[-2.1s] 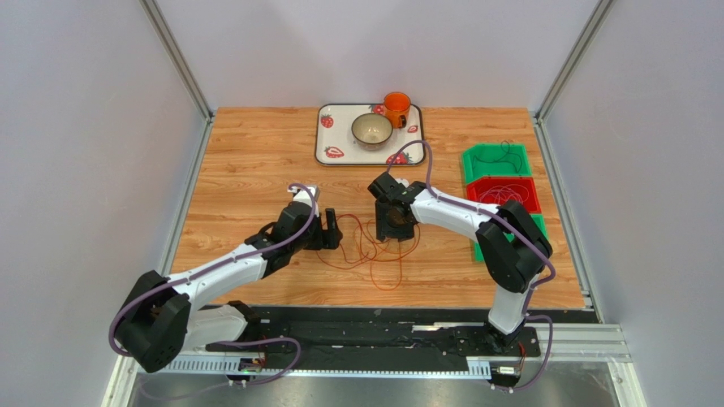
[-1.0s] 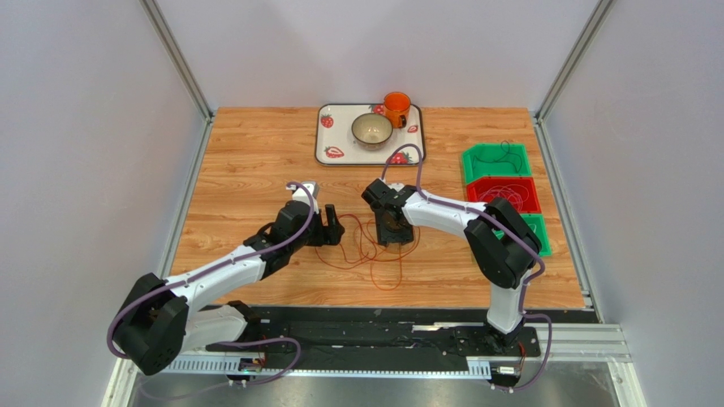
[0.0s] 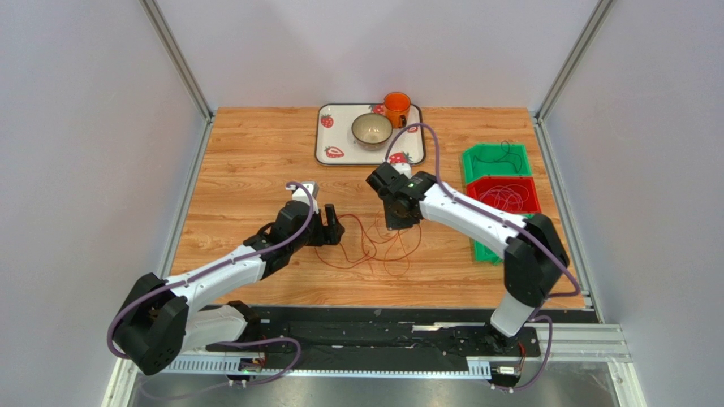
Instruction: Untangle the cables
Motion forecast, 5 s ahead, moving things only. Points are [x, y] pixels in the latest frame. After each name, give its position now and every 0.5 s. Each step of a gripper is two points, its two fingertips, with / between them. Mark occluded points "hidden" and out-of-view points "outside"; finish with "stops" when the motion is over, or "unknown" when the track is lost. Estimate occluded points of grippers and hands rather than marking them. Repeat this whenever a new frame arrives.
orange cable: [389, 246] [404, 199] [445, 175] [480, 155] [489, 146] [493, 147] [495, 152] [497, 155] [494, 163] [501, 163] [501, 163]
robot's right gripper: [398, 227]/[398, 227] [415, 185]/[415, 185] [467, 159]/[467, 159] [501, 136]/[501, 136] [513, 121]/[513, 121] [512, 143]/[512, 143] [518, 167]/[518, 167] [522, 155]/[523, 155] [512, 169]/[518, 173] [518, 140]/[527, 148] [514, 113]/[518, 116]

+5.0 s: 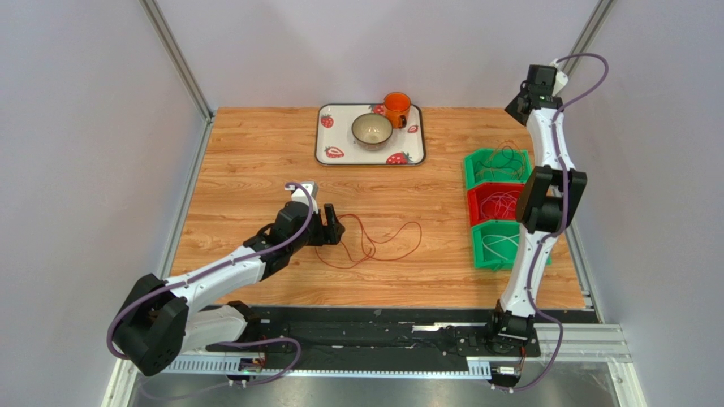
robot's left gripper: [320, 227]/[343, 228] [321, 227]/[343, 228] [320, 227]/[343, 227] [321, 227]/[343, 227] [321, 227]/[343, 227] [321, 227]/[343, 227] [321, 227]/[343, 227] [315, 229]/[337, 228] [289, 232]/[313, 224] stops
robot's right gripper: [514, 113]/[518, 116] [509, 137]/[512, 140] [507, 150]/[508, 151] [508, 154]/[509, 155] [503, 169]/[504, 170] [500, 156]/[503, 158] [500, 133]/[505, 137] [419, 182]/[434, 182] [366, 227]/[392, 219] [350, 242]/[374, 231] [340, 251]/[363, 238]

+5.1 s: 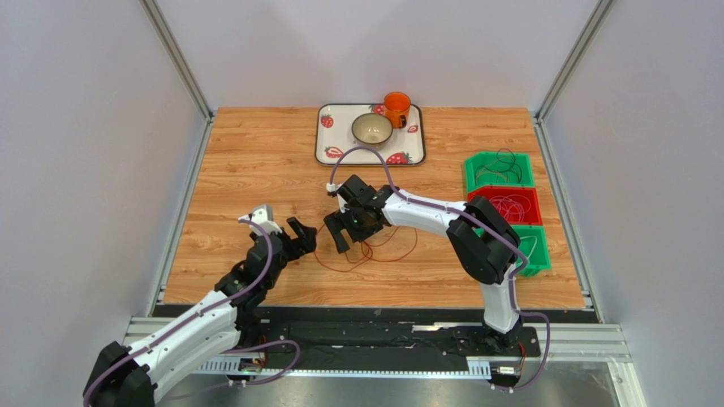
robot's right gripper: [340, 252]/[362, 238] [353, 244]/[375, 227] [368, 265]/[389, 243] [362, 271]/[378, 246] [353, 255]/[369, 232] [352, 248]/[369, 229] [339, 234]/[362, 218] [349, 227]/[374, 218] [358, 233]/[375, 228] [361, 233]/[365, 231] [361, 232]/[361, 232]

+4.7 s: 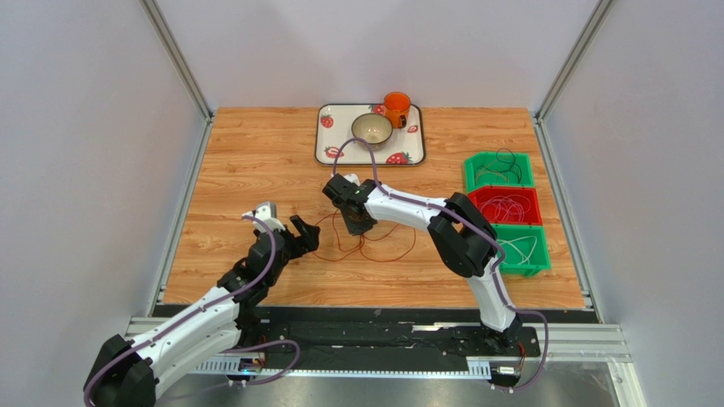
red cable: [362, 237] [362, 239] [372, 217] [414, 171] [483, 149] [482, 147] [492, 138] [505, 122] [506, 134] [503, 150] [502, 161]
robot's right gripper: [360, 233]/[362, 232] [363, 231]/[363, 231] [383, 186]/[383, 186] [431, 112]/[431, 112] [501, 79]/[501, 79] [527, 83]/[527, 83] [544, 51]/[544, 51] [582, 10]/[582, 10] [583, 13]/[583, 13] [575, 60]/[575, 60] [604, 96]/[604, 96]

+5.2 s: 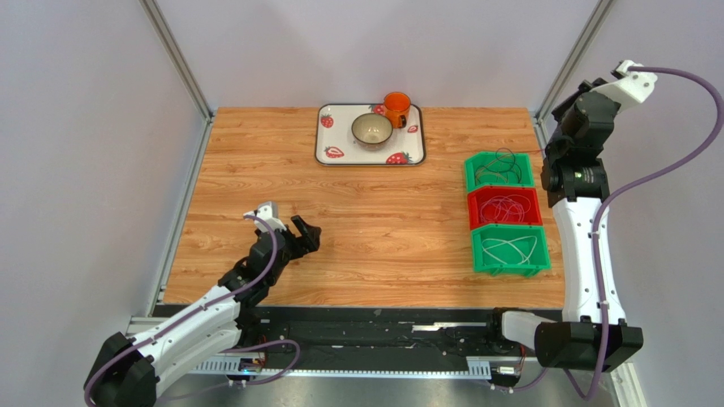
red cable: [501, 165] [498, 149] [501, 151] [492, 163] [495, 163] [498, 164] [498, 165] [499, 165] [497, 165] [496, 165] [507, 160]
robot's right gripper: [583, 94]/[583, 94] [537, 96]/[537, 96] [515, 112]/[515, 112] [492, 139]/[492, 139] [500, 136]/[500, 136] [507, 147]/[507, 147] [518, 151]/[518, 151] [518, 150]/[518, 150] [507, 152]/[507, 152] [502, 144]/[502, 144] [544, 120]/[544, 120]

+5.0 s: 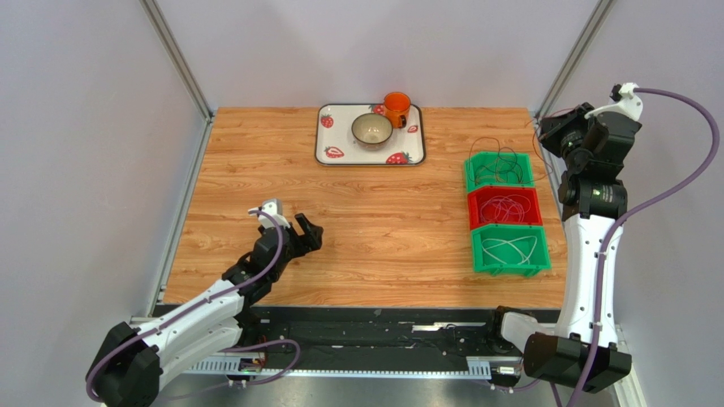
red cable: [507, 159] [503, 165] [502, 165] [499, 168] [496, 162] [498, 170] stops
robot's right gripper: [544, 120]/[544, 120] [523, 146]/[523, 146] [508, 143]/[508, 143] [489, 160]/[489, 160] [486, 154]/[486, 154] [481, 173]/[481, 173] [488, 150]/[492, 152] [490, 154]/[496, 157] [488, 157]/[496, 161] [496, 127]/[503, 131] [466, 139]/[466, 139]

